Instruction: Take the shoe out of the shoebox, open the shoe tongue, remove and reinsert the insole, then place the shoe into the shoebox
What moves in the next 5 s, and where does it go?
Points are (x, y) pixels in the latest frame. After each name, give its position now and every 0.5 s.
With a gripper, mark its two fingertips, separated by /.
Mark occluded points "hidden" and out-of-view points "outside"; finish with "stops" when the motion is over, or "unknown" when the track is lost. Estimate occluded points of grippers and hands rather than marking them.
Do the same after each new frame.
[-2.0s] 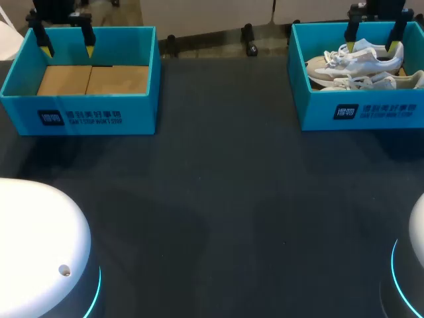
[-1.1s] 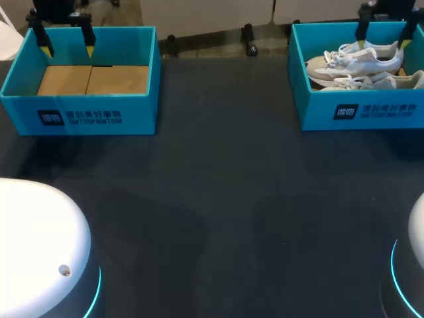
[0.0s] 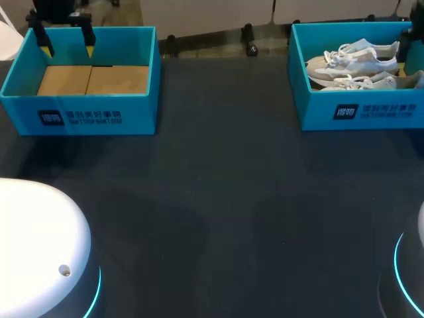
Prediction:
white sneaker: (372, 91) (372, 91) (372, 91) (372, 91) (372, 87) (373, 76) (373, 64) (377, 49) (379, 43) (368, 54) (339, 81)
robot's right gripper: (403, 70)/outside (409, 76)/outside (413, 83)/outside (414, 89)/outside (413, 97)/outside (419, 93)/(423, 93) outside outside outside outside (409, 76)/(416, 75)

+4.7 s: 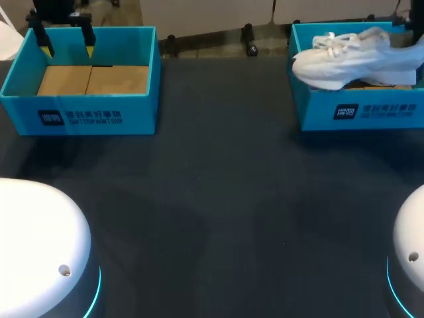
white sneaker: (361, 62) (324, 93) (292, 122) (277, 139) (269, 149) (250, 170) (238, 188) (235, 197) stops
robot's right gripper: (423, 58)/outside (394, 88)/(400, 88) (358, 121)/(365, 121) (348, 134)/(354, 134) (336, 143)/(342, 142) (313, 164)/(319, 164) (300, 186)/(305, 186) (296, 193)/(301, 193) (280, 185)/(303, 185) (279, 170)/(314, 157) (294, 168)/(320, 143)

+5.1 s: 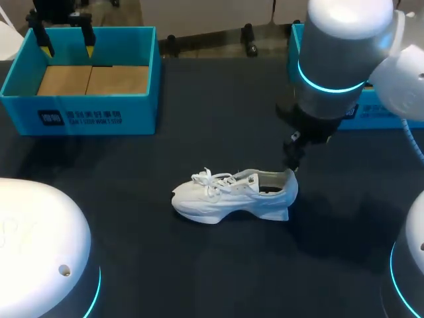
robot's right gripper: (295, 168)/(321, 143) (294, 168)/(314, 140) (311, 179)/(315, 148) (316, 180)/(317, 148) (321, 179)/(321, 146) (327, 184)/(328, 151) (319, 198)/(318, 167) (302, 207)/(301, 176) (288, 206)/(287, 177) (276, 209)/(275, 180) (273, 212)/(273, 184)

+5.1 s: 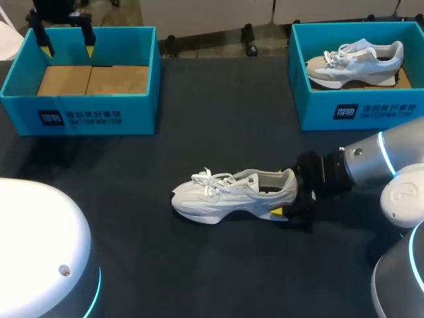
robot's left gripper: (54, 55)/(89, 55) (54, 55)/(89, 55) (54, 55)/(89, 55) (54, 55)/(89, 55) (54, 55)/(89, 55) (54, 55)/(89, 55) (54, 55)/(89, 55) (59, 63)/(95, 59) (74, 78)/(111, 73) (106, 94)/(144, 89) (143, 104)/(180, 100)

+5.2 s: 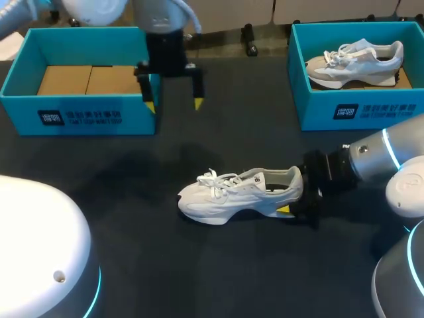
robot's left gripper: (157, 110)/(194, 106) (179, 130)/(216, 129) (189, 143)/(227, 143) (191, 149)/(230, 149) (210, 163)/(249, 165) (221, 170)/(258, 173) (231, 176)/(267, 179) (230, 181)/(266, 185) (221, 181)/(256, 185) (227, 179)/(246, 180) (219, 177)/(221, 177)

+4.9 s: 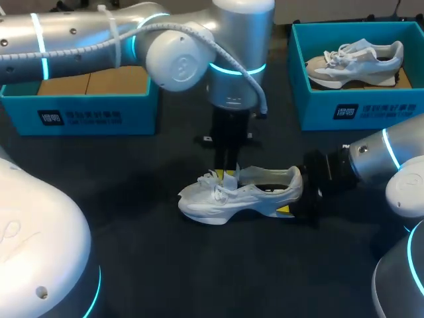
robot's left gripper: (224, 177)/(225, 177) (201, 180)/(203, 180) (186, 189)/(187, 189) (172, 199)/(183, 199) (161, 190)/(196, 188) (178, 153)/(214, 161) (188, 125)/(213, 147) (203, 113)/(212, 142) (205, 115)/(215, 142) (228, 136)/(231, 153) (254, 157)/(254, 158)

